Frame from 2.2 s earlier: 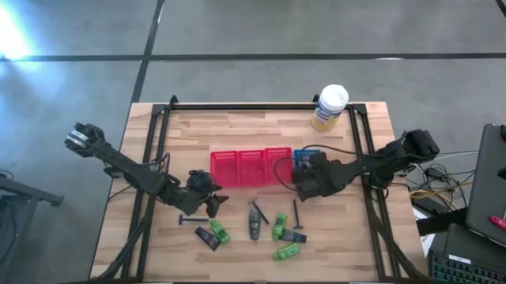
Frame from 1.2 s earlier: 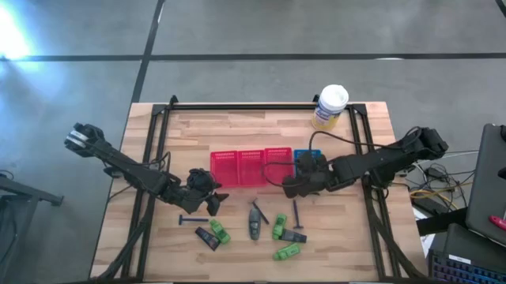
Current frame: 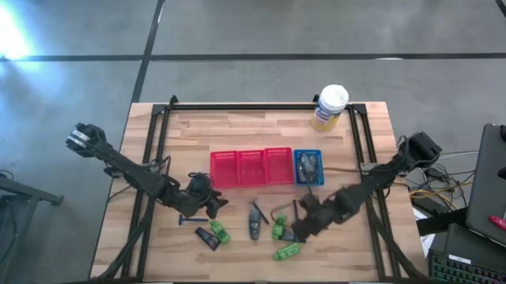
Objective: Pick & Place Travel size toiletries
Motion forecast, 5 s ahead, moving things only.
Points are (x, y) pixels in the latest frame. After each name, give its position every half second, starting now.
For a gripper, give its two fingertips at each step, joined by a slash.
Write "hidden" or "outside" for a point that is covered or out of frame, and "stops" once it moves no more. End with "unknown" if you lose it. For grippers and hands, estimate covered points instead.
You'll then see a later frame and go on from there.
gray bottle: (255, 222) (255, 222) hidden hidden (240, 232) (240, 230) (238, 226) (237, 222) (240, 219) (244, 217) (256, 215)
robot's left gripper: (221, 194)/(228, 201) (240, 213)/(247, 221) (253, 216)/(263, 223) (257, 227)/(268, 232) (242, 232)/(255, 236) (236, 238)/(246, 238) (230, 233)/(240, 233) (225, 227)/(242, 229) (227, 225)/(241, 227) (231, 224)/(240, 226) (263, 227)/(269, 236)
robot's right gripper: (296, 233)/(309, 224) (319, 228)/(334, 221) (329, 218)/(343, 209) (335, 219)/(346, 207) (335, 219)/(345, 207) (334, 218)/(344, 205) (334, 219)/(344, 206) (333, 218)/(343, 205) (333, 218)/(343, 205) (331, 220)/(341, 207) (321, 216)/(329, 205)

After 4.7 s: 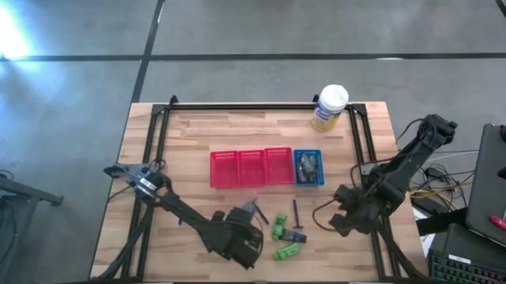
gray bottle: (245, 216) (263, 215) (280, 214) (292, 213) (293, 212) (294, 211) (295, 211) (301, 204) (315, 184) (321, 172) (314, 168)
robot's left gripper: (241, 220)/(250, 225) (269, 222)/(275, 231) (284, 215)/(288, 226) (292, 207)/(297, 218) (293, 208)/(297, 219) (291, 208)/(295, 219) (291, 209)/(295, 220) (291, 208)/(295, 220) (274, 206)/(281, 217) (263, 199)/(268, 208) (242, 183)/(246, 191)
robot's right gripper: (329, 222)/(338, 209) (312, 216)/(319, 207) (302, 216)/(308, 209) (300, 216)/(306, 209) (297, 216)/(304, 209) (294, 217)/(301, 211) (296, 217)/(300, 214) (296, 216)/(300, 212) (315, 190)/(321, 186) (323, 166)/(331, 164) (310, 165)/(318, 165)

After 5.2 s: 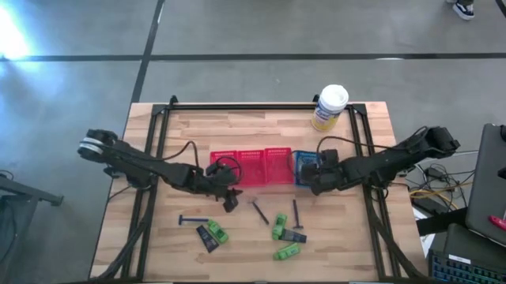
green bottle: (217, 231) (217, 231) (217, 231) (217, 231) (217, 231) (217, 231) (218, 231) (220, 231) (221, 230) (221, 229) (220, 184)
robot's left gripper: (238, 183)/(242, 191) (239, 183)/(243, 191) (238, 192)/(241, 200) (224, 207)/(228, 214) (215, 215)/(222, 221) (221, 214)/(225, 226) (223, 224)/(219, 238) (224, 227)/(217, 240) (221, 221)/(215, 234) (220, 225)/(215, 234) (225, 188)/(229, 193)
robot's right gripper: (310, 168)/(318, 167) (308, 168)/(320, 167) (305, 174)/(321, 171) (294, 197)/(305, 187) (294, 199)/(304, 188) (295, 202)/(305, 192) stops

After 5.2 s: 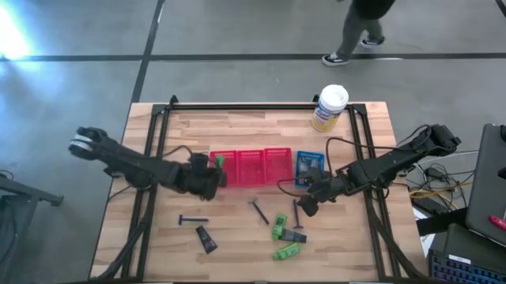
dark blue razor: (193, 220) (193, 220) (193, 220) (193, 220) (193, 220) (193, 220) (194, 220) (197, 219) (200, 218) (221, 200) (249, 172)
robot's left gripper: (215, 168)/(222, 170) (218, 166)/(225, 166) (221, 167)/(230, 168) (235, 199)/(237, 209) (199, 212)/(199, 222) (193, 213)/(192, 223) (192, 214)/(192, 224) (193, 213)/(192, 220) (192, 214)/(192, 218) (216, 207)/(216, 208) (251, 167)/(252, 167)
robot's right gripper: (298, 204)/(307, 192) (297, 203)/(307, 192) (298, 205)/(308, 194) (299, 209)/(309, 198) (297, 208)/(307, 199) (295, 206)/(305, 197) (295, 207)/(305, 197) (295, 207)/(305, 197) (295, 207)/(305, 197) (295, 207)/(305, 197) (294, 194)/(305, 188)

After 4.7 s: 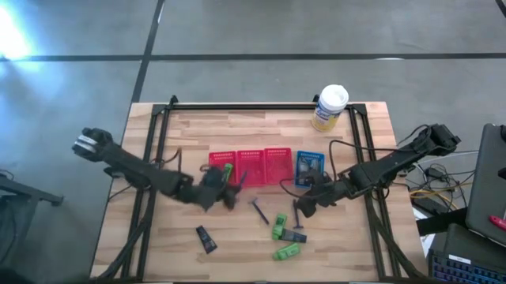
dark blue razor: (240, 183) (255, 165) (255, 167) (256, 170) stops
robot's left gripper: (239, 187)/(240, 188) (255, 167)/(256, 167) (255, 166)/(257, 166) (250, 168)/(254, 168) (257, 172)/(262, 175) (259, 200)/(261, 206) (246, 217)/(246, 224) (242, 220)/(242, 227) (243, 215)/(243, 223) (260, 213)/(258, 220) (263, 211)/(259, 217)
robot's right gripper: (294, 204)/(304, 195) (295, 194)/(305, 188) (295, 196)/(306, 189) (295, 196)/(306, 189) (296, 199)/(306, 192) (297, 206)/(307, 199) (291, 217)/(303, 211) (300, 221)/(314, 216) (295, 227)/(310, 220) (303, 221)/(318, 214) (303, 221)/(318, 214)

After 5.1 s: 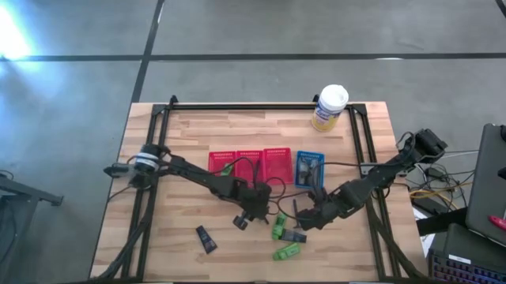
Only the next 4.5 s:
dark blue razor: (259, 211) (258, 213) (258, 210) (251, 164) (250, 167) stops
robot's left gripper: (264, 210)/(260, 216) (258, 212)/(255, 216) (258, 211)/(257, 212) (253, 165)/(254, 166) (245, 164)/(246, 164) (246, 164)/(250, 164) (250, 162)/(255, 164) (249, 163)/(254, 166) (247, 166)/(251, 170) (246, 165)/(250, 170)
robot's right gripper: (303, 221)/(318, 214) (304, 221)/(318, 214) (304, 221)/(319, 213) (303, 217)/(317, 210) (302, 216)/(316, 208) (302, 216)/(316, 208) (302, 221)/(317, 214) (293, 225)/(307, 218) (295, 222)/(306, 218) (299, 221)/(303, 220)

